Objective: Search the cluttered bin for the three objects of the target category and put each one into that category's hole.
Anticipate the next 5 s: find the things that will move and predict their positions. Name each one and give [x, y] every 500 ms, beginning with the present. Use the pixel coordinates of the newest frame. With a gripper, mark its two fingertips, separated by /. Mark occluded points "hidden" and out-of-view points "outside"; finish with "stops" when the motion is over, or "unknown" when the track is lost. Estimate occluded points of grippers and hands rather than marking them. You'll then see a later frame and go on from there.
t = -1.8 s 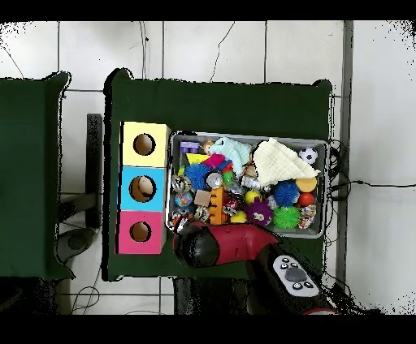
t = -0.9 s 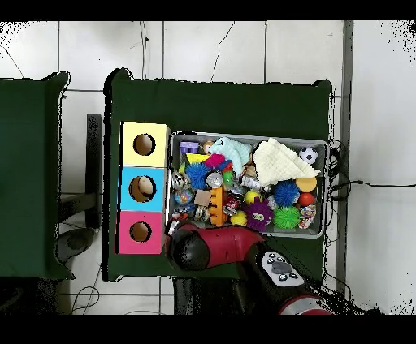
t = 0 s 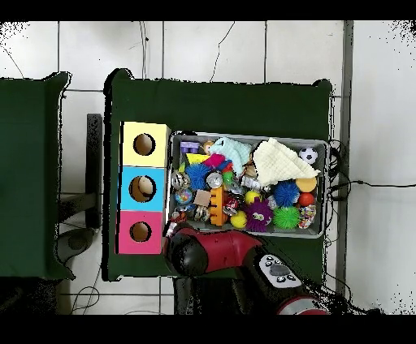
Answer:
orange striped tiger toy: [178, 219] [177, 219] [177, 219] [177, 219] [176, 218] [173, 219] [168, 222] [168, 222] [170, 220] [174, 218] [167, 229]
gripper: [175, 222]/[186, 226] [172, 218]/[183, 222] [172, 219]/[183, 222] [177, 220]/[177, 220] [178, 219]/[178, 219] [174, 222]/[174, 222] [167, 227]/[167, 227] [166, 226]/[167, 226] [173, 223]/[173, 223] [178, 220]/[178, 220] [170, 234]/[171, 234]

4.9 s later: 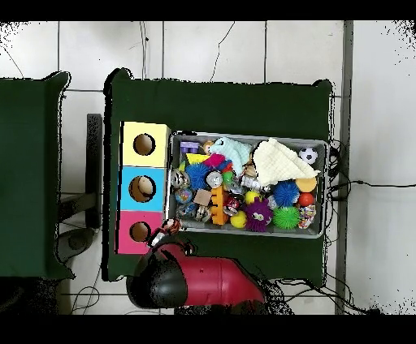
orange striped tiger toy: [170, 227] [153, 239] [141, 251] [138, 254] [131, 252] [126, 249] [127, 249] [129, 250] [129, 249] [127, 244] [125, 242]
gripper: [173, 231]/[174, 231] [155, 244]/[155, 244] [141, 259]/[141, 259] [141, 259]/[141, 259] [132, 257]/[133, 257] [126, 254]/[127, 254] [127, 255]/[127, 255] [129, 254]/[129, 255] [129, 254]/[129, 254] [127, 249]/[127, 249] [126, 246]/[126, 246]

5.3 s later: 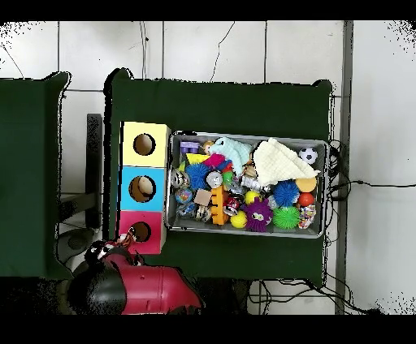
orange striped tiger toy: [125, 241] [129, 240] [133, 238] [136, 235] [139, 232] [142, 230] [141, 231] [137, 233] stops
gripper: [126, 246]/[126, 246] [132, 245]/[132, 245] [136, 242]/[136, 243] [139, 240]/[139, 240] [144, 234]/[144, 234] [147, 236]/[148, 236] [146, 238]/[146, 238] [137, 238]/[138, 238] [137, 237]/[137, 237] [135, 233]/[141, 236] [131, 232]/[143, 237]

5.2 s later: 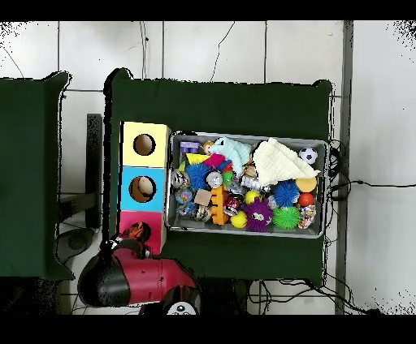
gripper: [132, 232]/[144, 237] [132, 232]/[144, 237] [134, 232]/[146, 238] [133, 240]/[145, 246] [131, 238]/[143, 244] [132, 235]/[144, 241] [135, 236]/[147, 242] [135, 236]/[147, 242] [141, 239]/[141, 239] stops

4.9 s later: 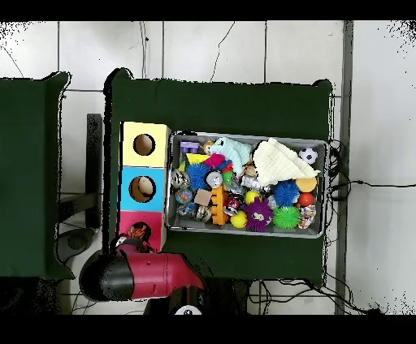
gripper: [141, 239]/[141, 239] [144, 231]/[144, 231] [151, 223]/[151, 223] [147, 227]/[147, 227] [138, 234]/[138, 234] [136, 232]/[136, 232] [144, 228]/[144, 228] [153, 228]/[153, 228] [162, 223]/[162, 223] [174, 213]/[174, 213] [177, 207]/[177, 207]

